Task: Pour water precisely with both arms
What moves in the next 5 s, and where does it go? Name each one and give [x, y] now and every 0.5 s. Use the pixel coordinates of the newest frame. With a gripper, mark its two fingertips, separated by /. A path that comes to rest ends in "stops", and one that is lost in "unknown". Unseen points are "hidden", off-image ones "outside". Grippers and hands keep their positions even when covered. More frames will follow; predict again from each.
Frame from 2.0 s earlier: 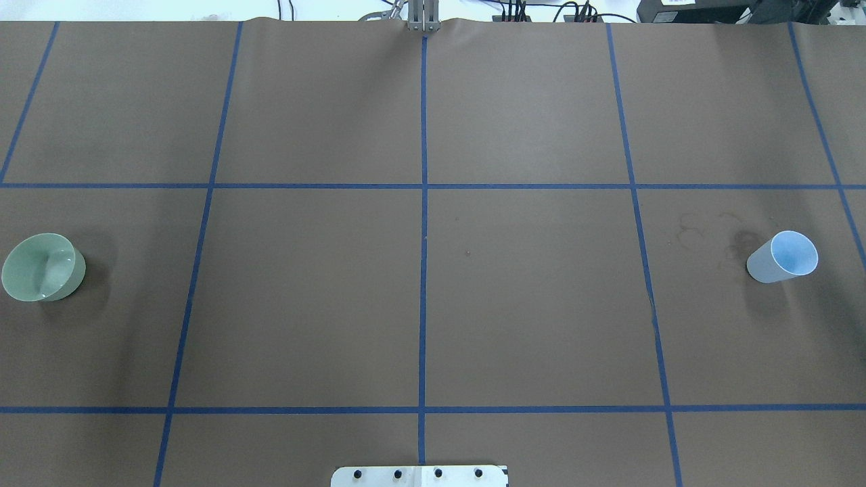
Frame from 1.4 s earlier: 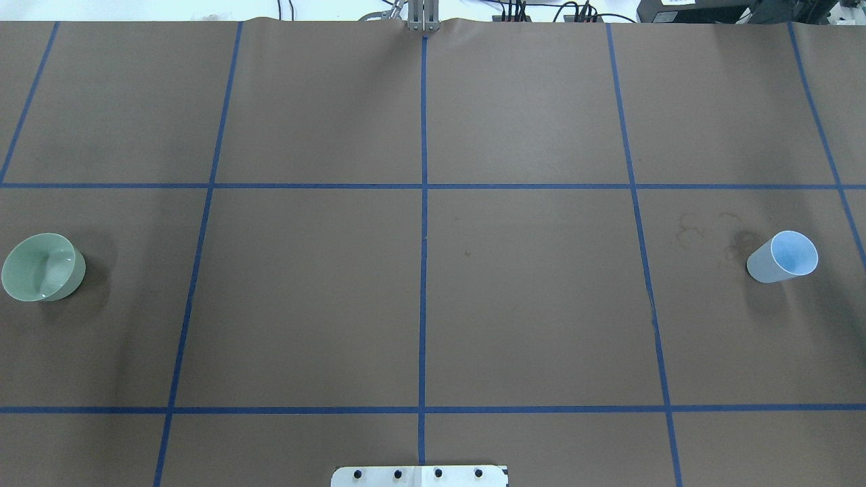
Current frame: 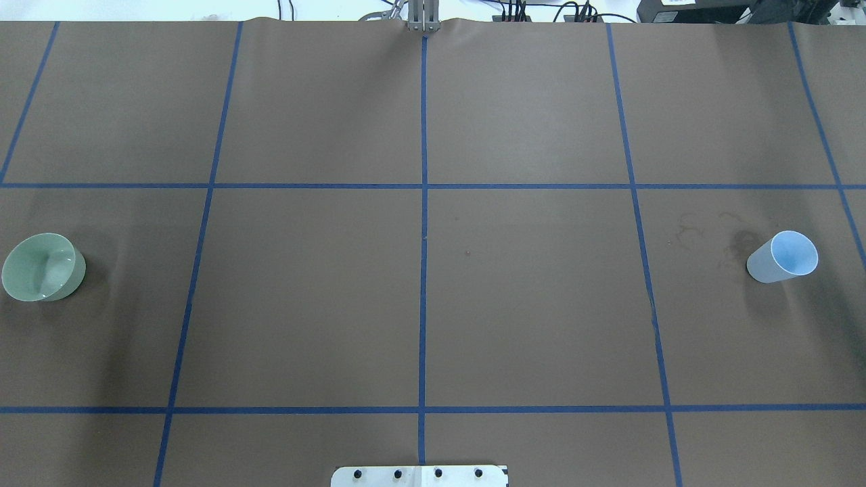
pale green bowl: [43, 266] [43, 266] [43, 267] [49, 267] [128, 247] [271, 236] [395, 242] [427, 237] stops
robot's left gripper: outside outside outside/[22, 271] [8, 268]/[21, 270] [78, 245]/[79, 245] [250, 250]/[251, 250] [371, 249]/[372, 249] [397, 244]/[398, 244] stops
robot's right gripper: outside outside outside outside outside outside outside [865, 177]/outside stops

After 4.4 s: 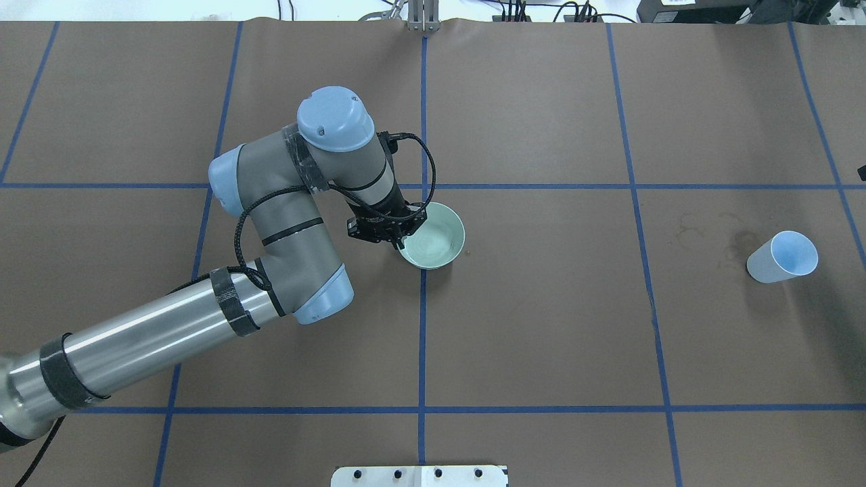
robot's left gripper: [396, 243]/[398, 243] [393, 243]/[395, 243] [383, 242]/[405, 237] [354, 237]/[391, 228] [346, 238]/[383, 229] [340, 240]/[378, 231] [330, 244]/[369, 234] stops
robot's right gripper: [862, 178]/outside [860, 178]/outside [858, 179]/outside [857, 203]/outside [852, 239]/outside [837, 280]/[861, 251] [815, 288]/[837, 257] [800, 286]/[826, 255] [782, 285]/[810, 256] [778, 279]/[806, 252] [776, 278]/[805, 252]

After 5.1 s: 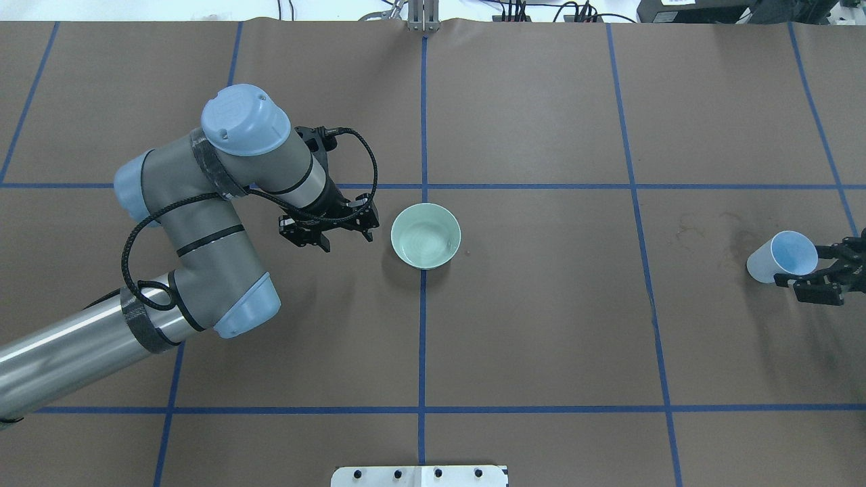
light blue cup: [783, 257] [783, 257] [783, 257] [783, 256] [782, 254] [774, 249] [736, 230] [658, 206] [554, 212] [480, 229] [459, 238]
robot's left gripper: [328, 245]/[367, 236] [328, 245]/[366, 236] [328, 245]/[367, 236] [329, 245]/[368, 235] [330, 245]/[368, 235] [330, 244]/[369, 234] [313, 235]/[351, 225] [246, 225]/[285, 217] [217, 214]/[255, 209] [196, 214]/[234, 210] [174, 214]/[211, 211]
robot's right gripper: [775, 278]/[804, 252] [768, 277]/[799, 251] [765, 271]/[796, 245] [765, 271]/[795, 244] [765, 270]/[792, 245] [759, 263]/[781, 243] [725, 240]/[748, 221] [638, 214]/[664, 197] [533, 221]/[565, 203] [459, 240]/[494, 220] [442, 254]/[471, 227]

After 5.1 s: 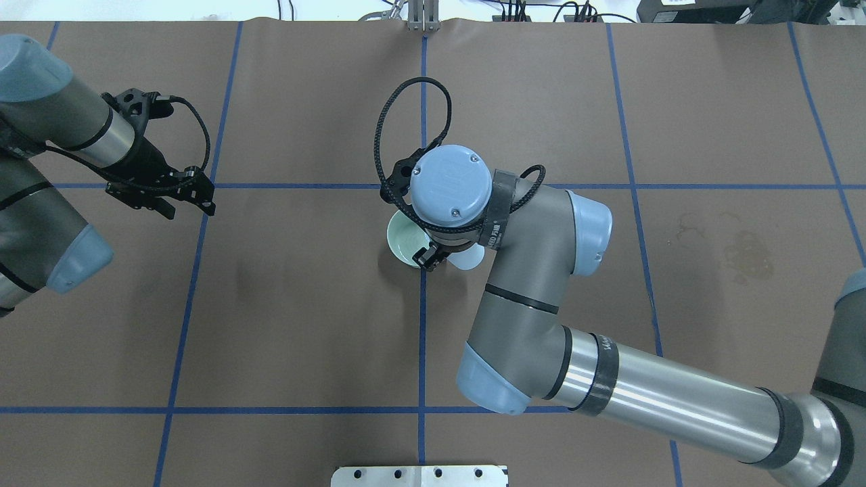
light blue cup: [457, 239] hidden hidden [461, 206] [466, 195] [473, 188] [471, 187] [462, 184] hidden [604, 173] [688, 195]
robot's left gripper: [173, 214]/[210, 211] [170, 215]/[207, 212] [164, 219]/[202, 216] [160, 222]/[198, 219] [157, 224]/[195, 221] [156, 225]/[194, 222] [154, 227]/[191, 224] [154, 226]/[192, 223] [157, 225]/[195, 222] stops
robot's right gripper: [441, 255]/[469, 227] [448, 253]/[468, 218] [447, 236]/[458, 199] [459, 224]/[458, 185] [466, 216]/[458, 177] [478, 209]/[464, 172] [477, 210]/[460, 173] [466, 208]/[452, 169] [482, 205]/[493, 164] [590, 190]/[617, 157] [678, 205]/[713, 184]

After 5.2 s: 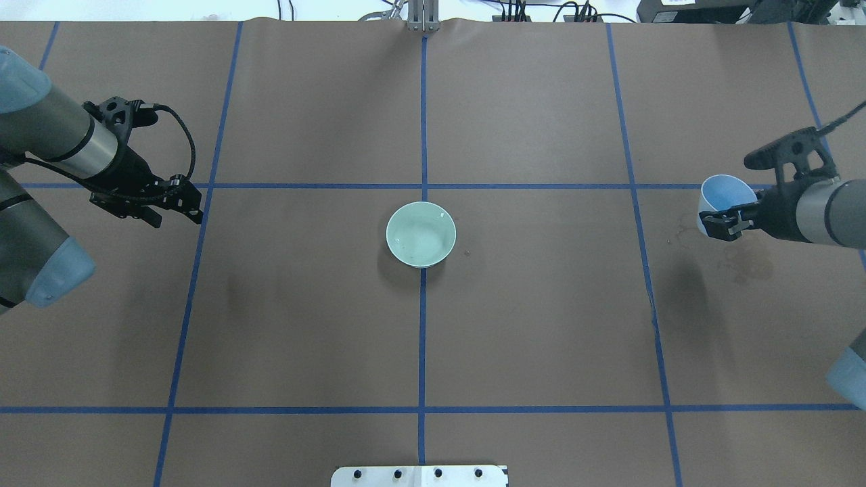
light blue cup: [728, 206] [756, 215] [783, 223] [783, 228] [783, 233] [782, 237] stops
robot's left gripper: [160, 222]/[198, 219] [160, 221]/[198, 218] [159, 221]/[198, 218] [159, 221]/[198, 218] [159, 221]/[198, 218] [160, 220]/[199, 217] [161, 220]/[200, 217] [205, 228]/[244, 221] [323, 234]/[362, 226] [366, 247]/[403, 239] [381, 247]/[403, 243]
robot's right gripper: [705, 218]/[740, 201] [752, 230]/[788, 223] [762, 226]/[798, 225] [761, 230]/[796, 229] [759, 235]/[795, 234] [757, 239]/[804, 237] [773, 230]/[819, 229] [808, 203]/[855, 204] [849, 167]/outside outside outside

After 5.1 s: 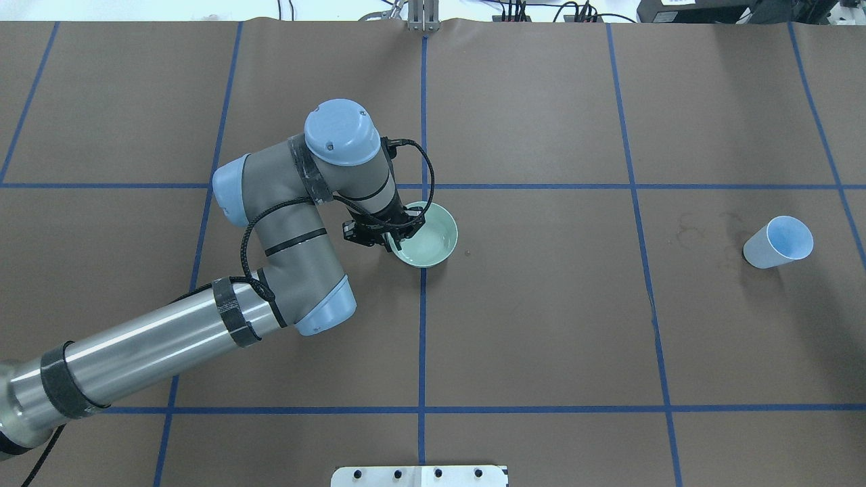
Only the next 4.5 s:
pale green bowl: [424, 234] [376, 225] [214, 231] [101, 239] [79, 243] stops
robot's left gripper: [385, 246]/[399, 243] [352, 229]/[353, 229] [168, 233]/[169, 233] [62, 236]/[63, 236] [41, 238]/[43, 239] outside/[32, 233] outside outside outside outside

